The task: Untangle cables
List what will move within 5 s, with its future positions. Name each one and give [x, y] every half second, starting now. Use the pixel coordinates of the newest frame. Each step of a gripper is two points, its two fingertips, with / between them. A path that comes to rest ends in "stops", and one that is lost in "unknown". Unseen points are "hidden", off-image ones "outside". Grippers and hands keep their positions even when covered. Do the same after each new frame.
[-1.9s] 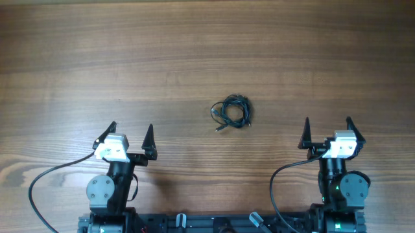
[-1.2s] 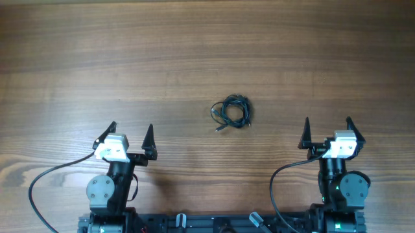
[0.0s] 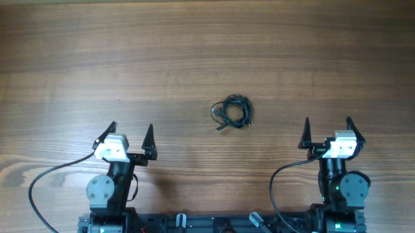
black cable bundle: [233, 112] [233, 112] [233, 112] [233, 112] [235, 111] [236, 110] [234, 108] [227, 104] [220, 102] [214, 108] [207, 106]
robot's left gripper: [115, 122]/[149, 125] [115, 122]/[149, 125] [116, 116]/[149, 116] [185, 88]/[211, 95] [215, 89]/[233, 97] [232, 93]/[232, 93] [216, 90]/[233, 94] [234, 102]/[236, 103] [198, 105]/[203, 104] [185, 113]/[206, 107] [199, 107]/[199, 107]

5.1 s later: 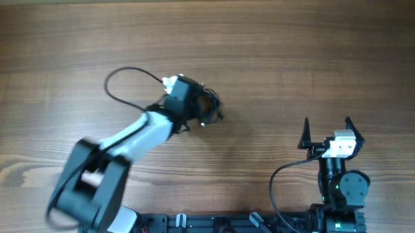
black cable bundle: [206, 106] [204, 113] [204, 113] [205, 101] [196, 89] [199, 95] [195, 85] [214, 92] [214, 89] [208, 96] [214, 109]
robot's left gripper: [192, 105]/[192, 105] [172, 103]/[187, 102] [184, 96]/[198, 97] [193, 93]/[193, 93] [185, 78]/[185, 78] [194, 85]/[194, 85] [185, 70]/[185, 70] [205, 81]/[205, 81] [205, 72]/[205, 72] [208, 87]/[208, 87] [209, 90]/[209, 90]
robot's right gripper: [307, 119]/[345, 118] [305, 117]/[338, 119] [290, 120]/[301, 131] [272, 117]/[282, 127] [215, 121]/[223, 131] [214, 113]/[215, 119] [211, 127]/[216, 129] [215, 115]/[218, 123] [222, 120]/[233, 127] [239, 120]/[248, 119] [265, 117]/[271, 111]

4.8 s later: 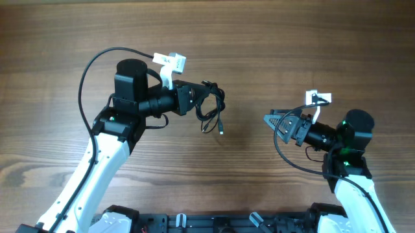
black cable bundle: [211, 104] [218, 116] [224, 127] [230, 128] [235, 119] [238, 115] [223, 108] [221, 101] [219, 96] stops
robot's left gripper: [208, 89]/[208, 89] [216, 100]/[216, 100] [223, 121]/[223, 121] [233, 121]/[233, 121] [217, 97]/[234, 106] [206, 100]/[221, 116] [218, 113]/[219, 113] [206, 93]/[206, 93] [214, 93]/[214, 93] [203, 89]/[203, 89] [205, 92]/[205, 92]
robot's right gripper: [265, 117]/[271, 112] [251, 121]/[260, 110] [238, 130]/[241, 112] [239, 124]/[239, 123] [244, 109]/[244, 109] [249, 106]/[249, 106] [235, 118]/[235, 115] [208, 121]/[223, 117] [219, 117]/[220, 117] [211, 124]/[211, 124] [211, 119]/[211, 119]

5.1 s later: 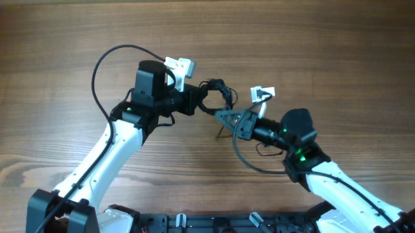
black cable bundle: [217, 99] [221, 101] [230, 98] [234, 98] [229, 96] [221, 97] [232, 105] [241, 112] [244, 116] [245, 119] [246, 124]
robot's left gripper: [206, 92]/[206, 92] [210, 95]/[211, 95] [219, 94]/[219, 94] [223, 102]/[223, 102] [220, 99]/[220, 99] [222, 107]/[222, 107] [224, 102]/[224, 102] [233, 109]/[233, 109] [240, 116]/[240, 116] [236, 121]/[236, 121] [237, 126]/[237, 126]
robot's right gripper: [217, 114]/[217, 114] [220, 113]/[220, 113] [222, 117]/[222, 117] [230, 102]/[230, 102] [229, 99]/[234, 102] [251, 95]/[251, 94] [249, 101]/[248, 102] [250, 96]/[250, 98] [251, 94]/[249, 95] [261, 72]/[260, 75] [278, 72]/[286, 86]

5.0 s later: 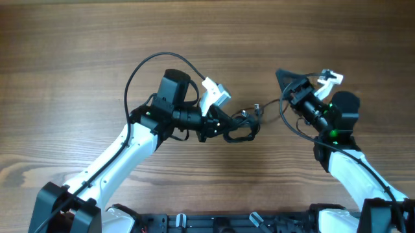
black cable bundle: [246, 124] [231, 108] [204, 91] [217, 97] [213, 108] [218, 118] [219, 110] [217, 111] [217, 110] [217, 103] [207, 94]
robot's left gripper: [237, 126]/[237, 126] [221, 110]/[221, 110] [190, 86]/[191, 86] [211, 92]/[211, 93] [195, 98]/[196, 98] [210, 108]/[210, 108] [211, 94]/[211, 94] [212, 87]/[212, 87] [220, 96]/[221, 97] [226, 100]/[226, 100] [201, 77]/[201, 77]
robot's right gripper: [278, 72]/[286, 86] [261, 98]/[267, 116] [262, 109]/[265, 136] [251, 98]/[258, 110] [246, 110]/[257, 90] [235, 130]/[238, 103] [236, 122]/[236, 121] [226, 122]/[226, 121] [213, 107]/[213, 107] [217, 94]/[219, 96] [212, 102]/[219, 108]

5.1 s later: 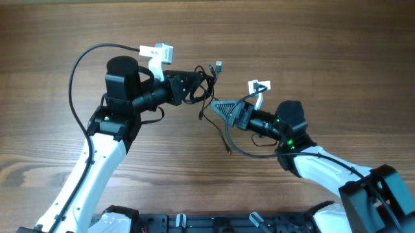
black cable bundle: [204, 93] [209, 100] [227, 109] [229, 104] [229, 101] [227, 101] [224, 103] [221, 106] [218, 111] [215, 120] [216, 124]
robot's left gripper: [199, 75]/[199, 75] [203, 84]/[203, 84] [222, 96]/[222, 96] [194, 83]/[209, 82] [194, 102]/[206, 92] [212, 97]/[212, 97] [177, 97]/[177, 97] [178, 93]/[190, 86] [181, 94]/[191, 89] [193, 105]/[199, 109] [203, 112]/[208, 119]
robot's right gripper: [212, 104]/[220, 107] [225, 108]/[234, 95] [222, 105]/[224, 102] [225, 98]/[225, 98] [226, 96]/[227, 96] [227, 97]/[227, 96] [223, 100]/[224, 99] [224, 99]/[225, 98] [219, 113]/[219, 112] [219, 123]/[219, 122] [221, 122]/[221, 121]

